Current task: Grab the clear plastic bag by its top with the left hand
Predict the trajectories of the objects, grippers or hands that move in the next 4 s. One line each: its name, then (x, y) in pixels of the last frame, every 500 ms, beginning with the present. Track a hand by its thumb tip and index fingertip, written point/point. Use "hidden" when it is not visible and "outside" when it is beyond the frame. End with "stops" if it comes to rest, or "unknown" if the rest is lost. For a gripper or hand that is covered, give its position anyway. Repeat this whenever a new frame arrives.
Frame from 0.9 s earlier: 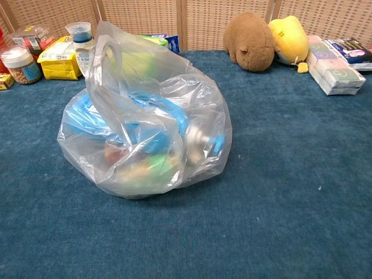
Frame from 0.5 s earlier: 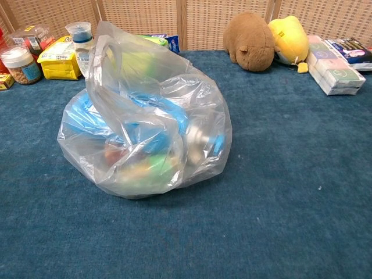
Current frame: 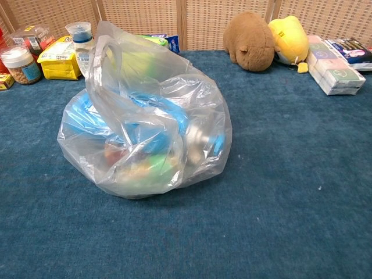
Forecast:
clear plastic bag of groceries: (144, 122) (144, 122) (144, 122) (144, 122) (145, 122) (147, 121) (147, 116) (143, 105) (138, 96)
left robot hand: outside outside (10, 41)/(60, 72) (61, 41)/(99, 74) (123, 24)/(151, 65) (139, 0)/(178, 28) (138, 0)/(187, 1) outside outside

